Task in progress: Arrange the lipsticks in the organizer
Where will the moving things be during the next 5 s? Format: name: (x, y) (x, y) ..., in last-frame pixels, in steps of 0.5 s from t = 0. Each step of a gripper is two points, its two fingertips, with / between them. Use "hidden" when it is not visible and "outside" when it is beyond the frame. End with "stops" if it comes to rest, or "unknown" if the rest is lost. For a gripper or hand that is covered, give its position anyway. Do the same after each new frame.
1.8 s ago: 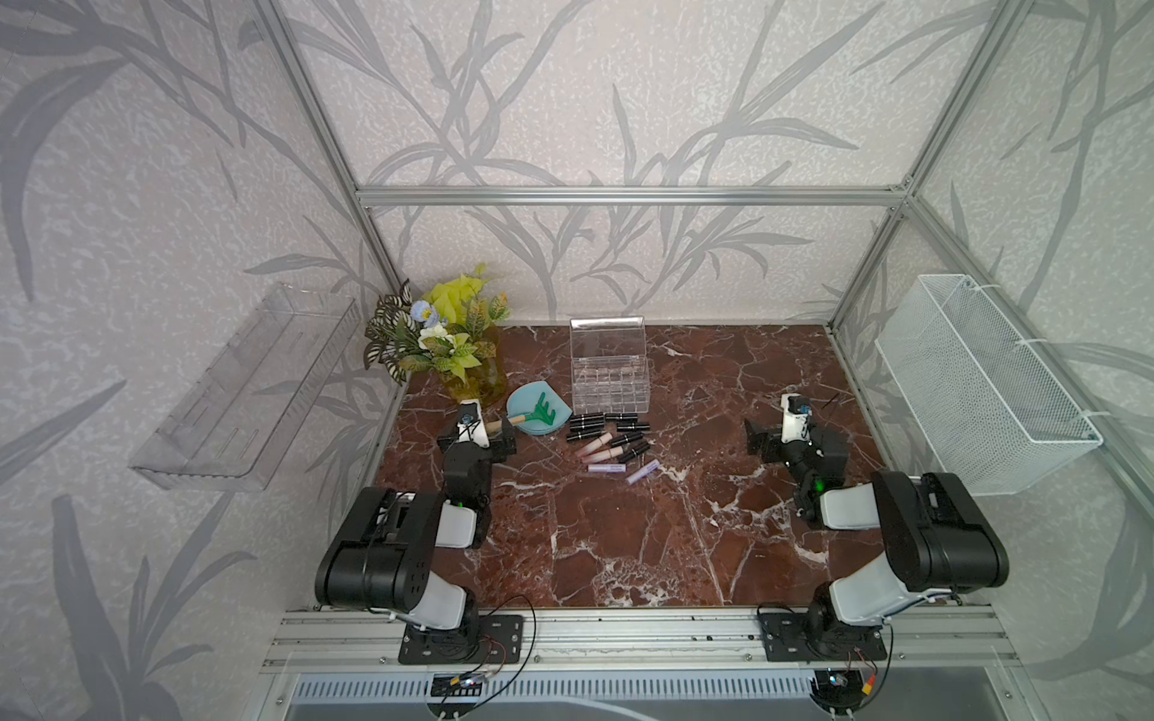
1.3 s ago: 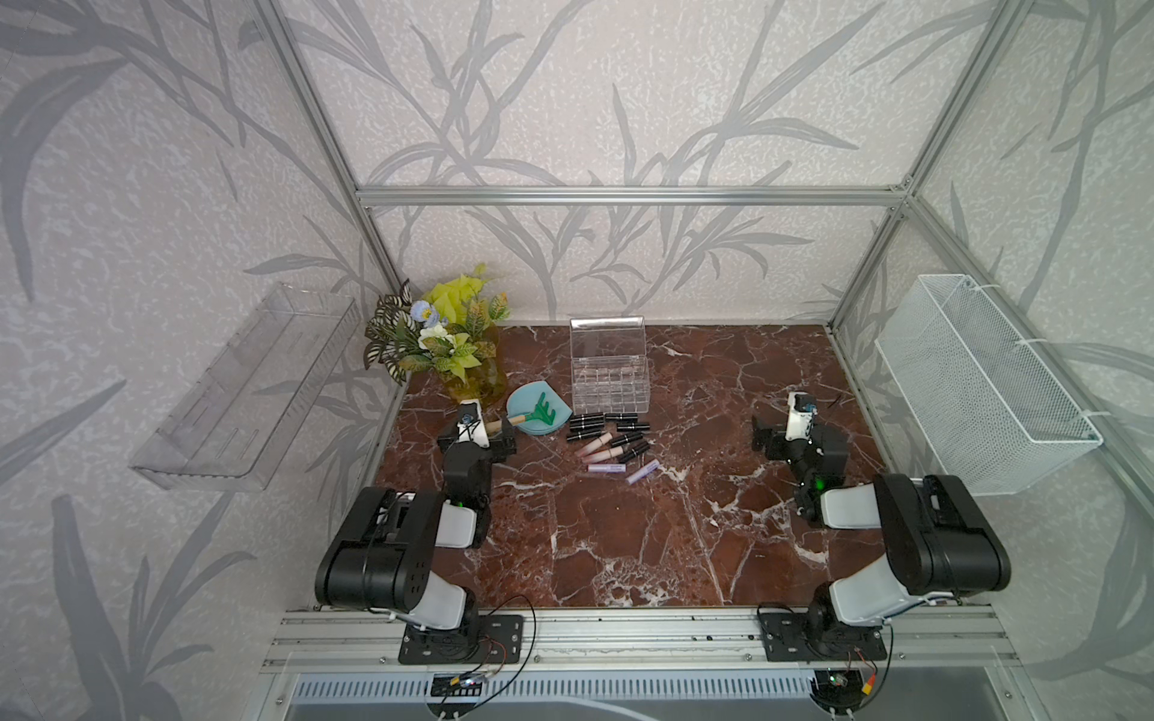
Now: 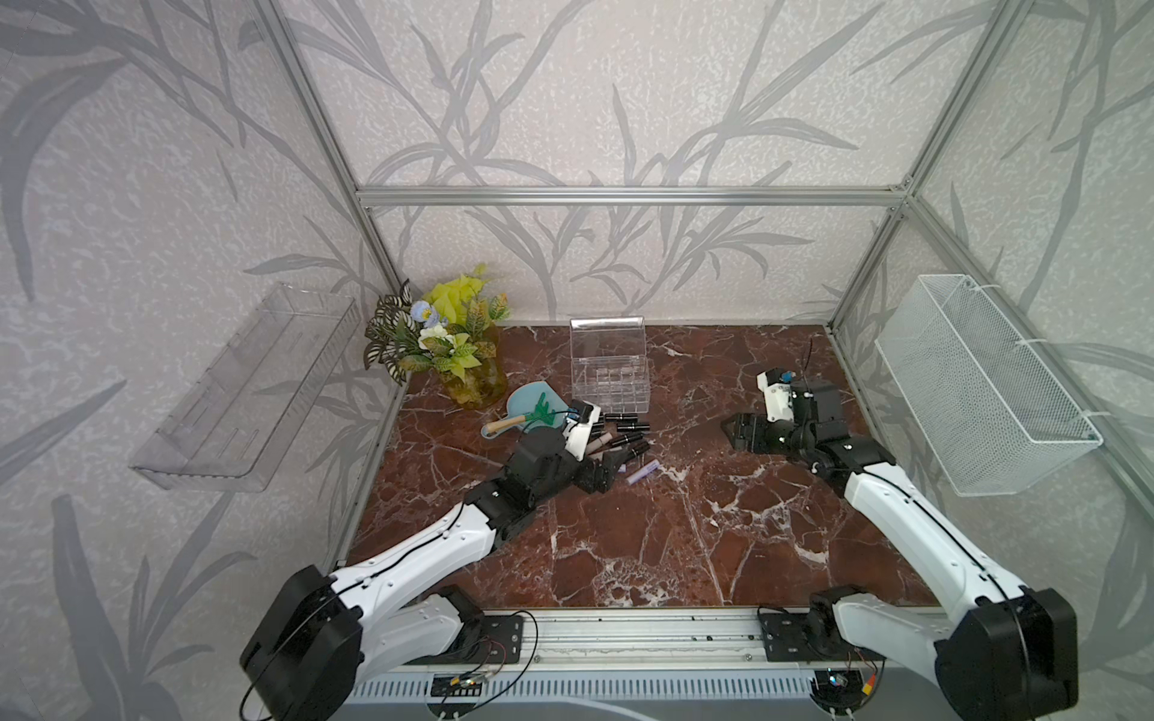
robot's left gripper: (591, 435)/(624, 453) (599, 448)/(632, 466) (618, 459)/(645, 477) (629, 460)/(649, 473) (634, 469)/(649, 479) (623, 457)/(653, 477) (566, 482)/(593, 491) (521, 486)/(548, 484) (513, 485)/(540, 481) (510, 485)/(537, 481) (523, 480)/(555, 481)
robot's right gripper: (722, 425)/(752, 427) (698, 445)/(726, 442) (697, 450)/(724, 445) (702, 449)/(725, 445) (703, 450)/(725, 446) (703, 450)/(726, 446) (670, 472)/(689, 462) (601, 514)/(617, 492) (587, 518)/(601, 498) (589, 515)/(598, 502) (614, 509)/(618, 503)

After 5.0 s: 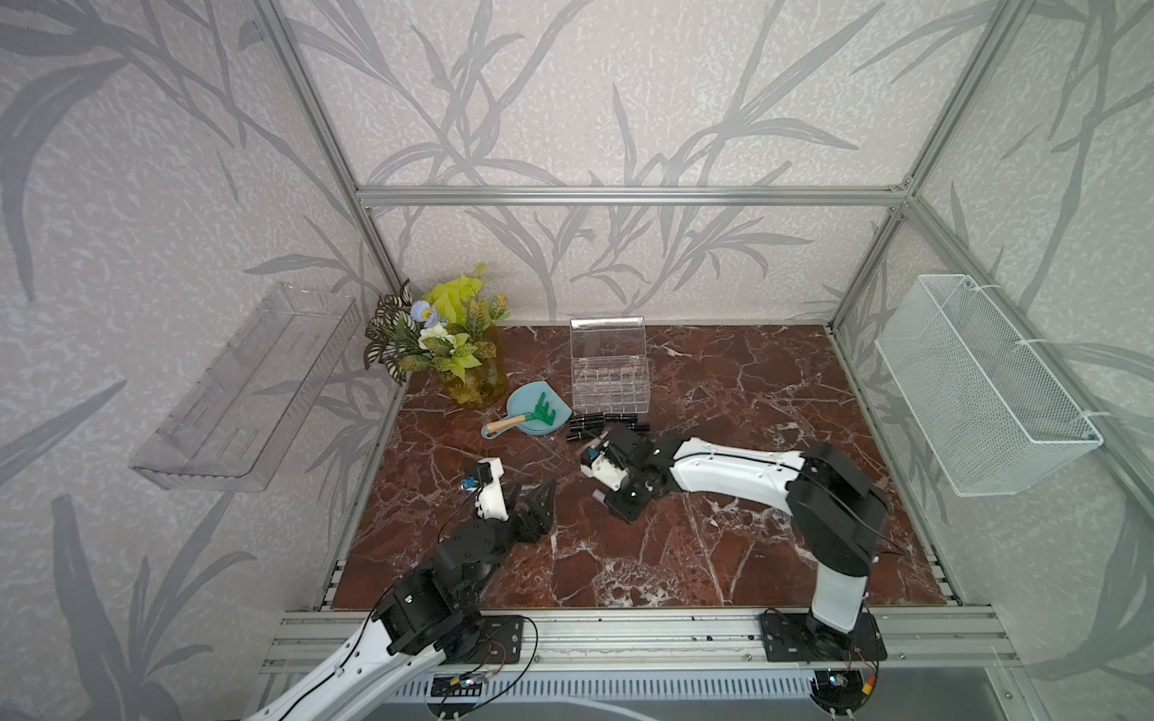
lavender lipstick tube: (608, 503) (642, 465) (649, 480) (648, 482) (646, 487) (646, 488) (646, 486) (646, 484) (646, 481) hidden hidden
robot's left gripper: (523, 480)/(555, 481) (597, 450)/(632, 478) (608, 437)/(627, 463) (627, 458)/(632, 473) (630, 460)/(633, 475) (631, 464)/(633, 478) (633, 467)/(634, 477) (636, 472)/(637, 482) (636, 469)/(637, 473) (601, 401)/(607, 403) (596, 353)/(603, 354)
robot's right gripper: (614, 509)/(618, 503) (648, 479)/(651, 474) (654, 492)/(655, 486) (652, 494)/(651, 488) (647, 498)/(647, 494) (647, 500)/(646, 495) (647, 502)/(646, 497) (649, 503)/(648, 498) (650, 507)/(647, 490) (673, 463)/(684, 439) (674, 448)/(696, 432)

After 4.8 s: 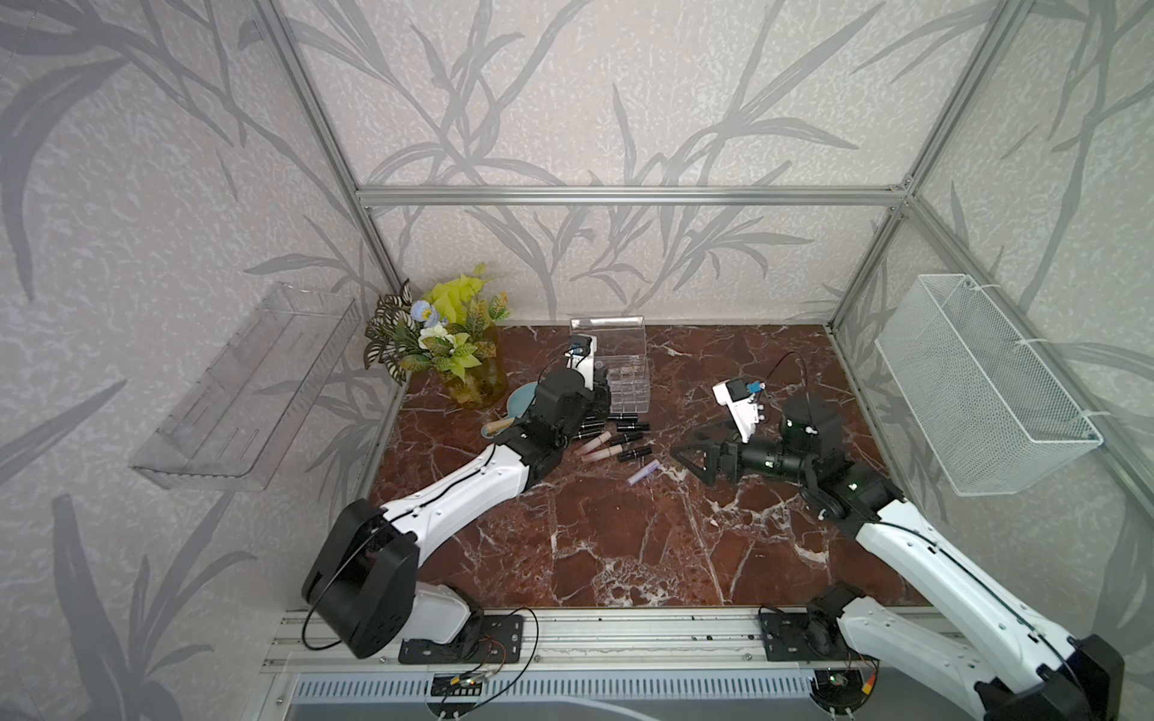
robot's left gripper: (597, 368)/(604, 370) (589, 355)/(595, 356) (577, 355)/(583, 355) (582, 355)/(588, 355) (578, 357)/(583, 357) (571, 357)/(577, 357) (567, 355)/(582, 356) (564, 355)/(593, 358) (581, 426)/(612, 437) (566, 444)/(597, 456) (564, 451)/(595, 462)
robot's right gripper: (673, 450)/(693, 433) (675, 448)/(698, 432) (673, 450)/(696, 433) (671, 450)/(694, 435) (669, 451)/(691, 436) (668, 452)/(689, 436) (666, 452)/(687, 436) (662, 450)/(694, 438) (650, 479)/(678, 455) (634, 488)/(655, 466) (623, 484)/(642, 460)

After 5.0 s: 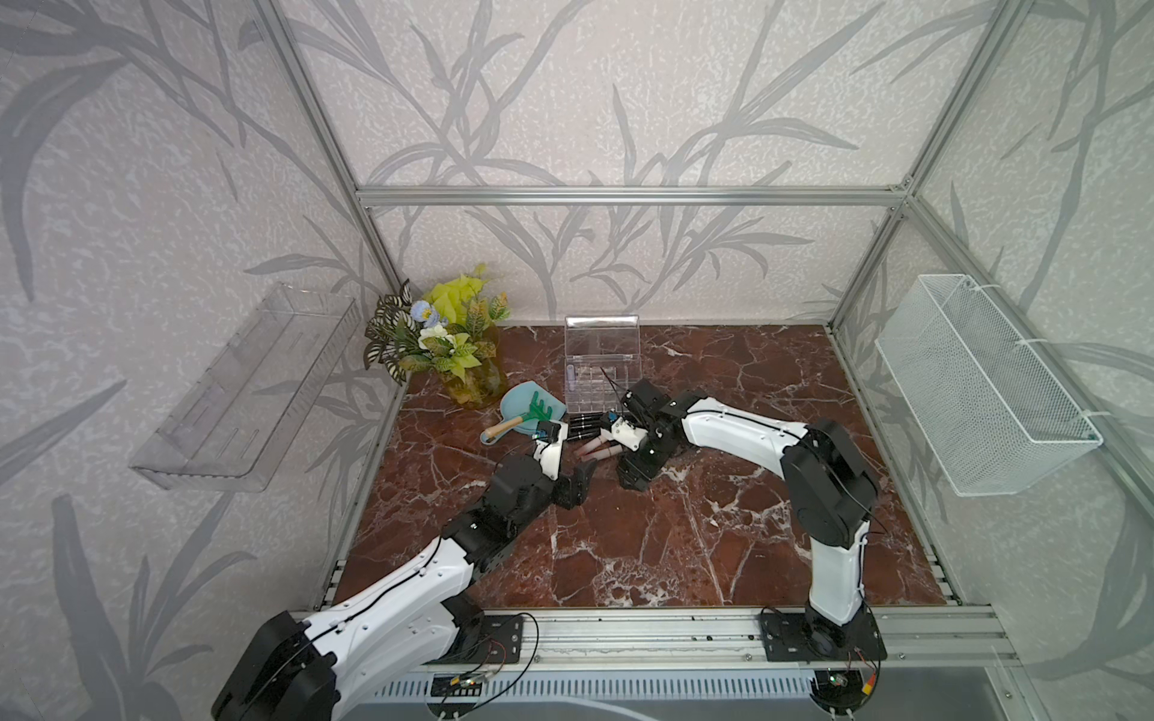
robot's left gripper: (564, 451)/(595, 462) (564, 450)/(594, 460) (563, 450)/(594, 460) (558, 443)/(588, 453) (540, 438)/(569, 445) (536, 440)/(568, 447) (577, 434)/(604, 447) (616, 434)/(628, 449) (632, 451)/(638, 461) stops
robot's right gripper: (623, 484)/(642, 460) (627, 486)/(646, 462) (631, 488)/(650, 464) (637, 489)/(654, 468) (640, 496)/(650, 483) (651, 501)/(656, 496) (651, 474)/(654, 470) (647, 482)/(648, 478) (644, 485)/(644, 481) (641, 489)/(642, 485) (643, 493)/(646, 474)

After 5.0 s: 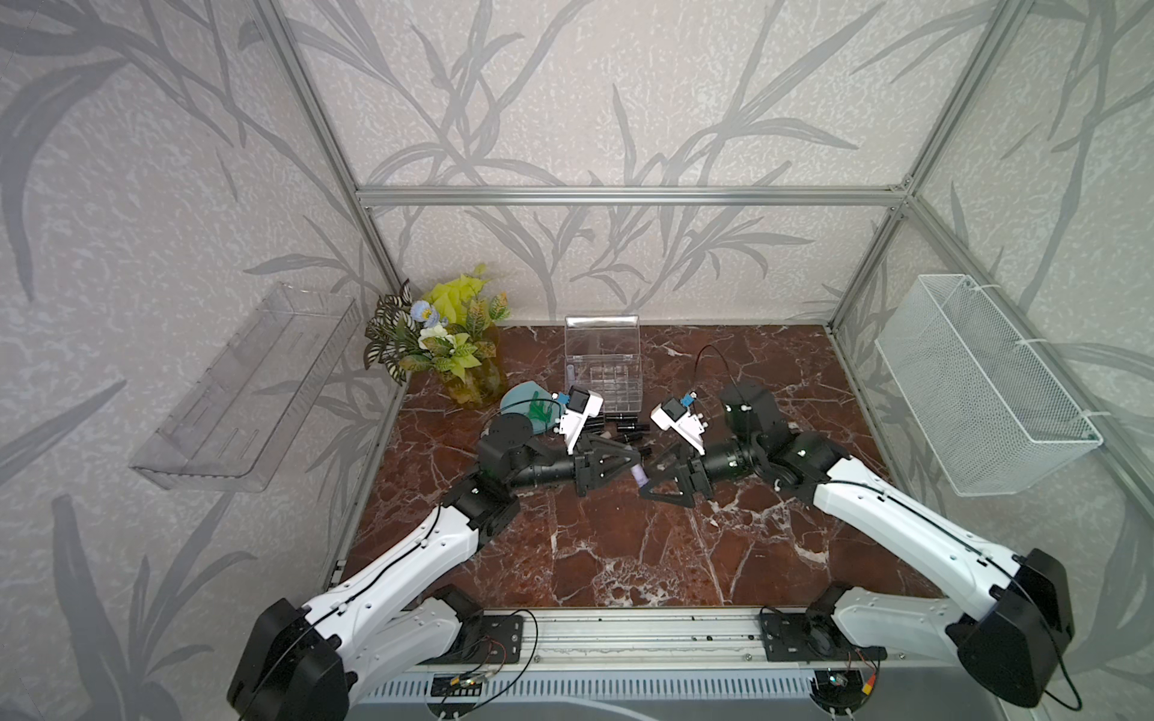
lavender lipstick tube: (640, 476) hidden hidden hidden hidden hidden hidden hidden hidden (586, 377) (586, 377)
robot's left gripper: (635, 452)/(637, 456) (615, 383)/(622, 386) (593, 354)/(600, 356) (586, 345)/(592, 347) (582, 350)/(589, 351) (585, 352)/(591, 354) (582, 351)/(593, 354) (576, 359)/(591, 363) (572, 393)/(589, 398) stops
robot's right gripper: (643, 493)/(646, 474) (671, 461)/(684, 444) (676, 452)/(690, 438) (675, 449)/(689, 437) (675, 450)/(687, 439) (674, 450)/(686, 439) (674, 450)/(685, 440) (659, 451)/(680, 439) (631, 456)/(658, 438) (627, 451)/(651, 430) (625, 455)/(647, 436)

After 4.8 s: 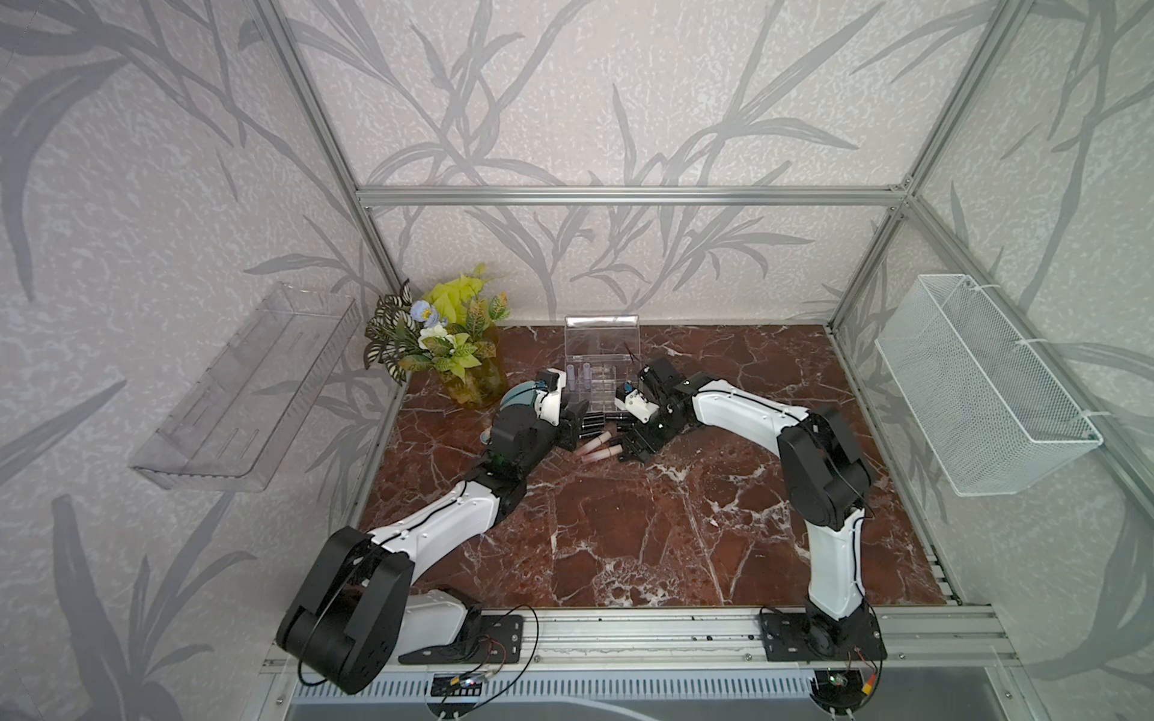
black lipstick tube: (635, 452) hidden hidden hidden hidden (644, 451) (645, 455) (646, 458) (646, 458) (643, 438) (640, 420)
robot's left gripper: (571, 397)/(588, 403) (572, 398)/(589, 404) (572, 395)/(589, 401) (571, 393)/(588, 400) (569, 393)/(586, 399) (563, 390)/(593, 403) (593, 402)/(607, 417) (627, 419)/(632, 431) (642, 429)/(646, 436) (646, 432)/(649, 436) (625, 369)/(633, 372)
robot's right gripper: (626, 454)/(649, 434) (623, 460)/(644, 443) (625, 482)/(646, 463) (631, 482)/(646, 467) (632, 483)/(637, 477) (649, 458)/(653, 454) (649, 471)/(650, 466) (650, 474)/(650, 470) (649, 474)/(649, 469) (649, 473)/(649, 466) (658, 450)/(675, 427)

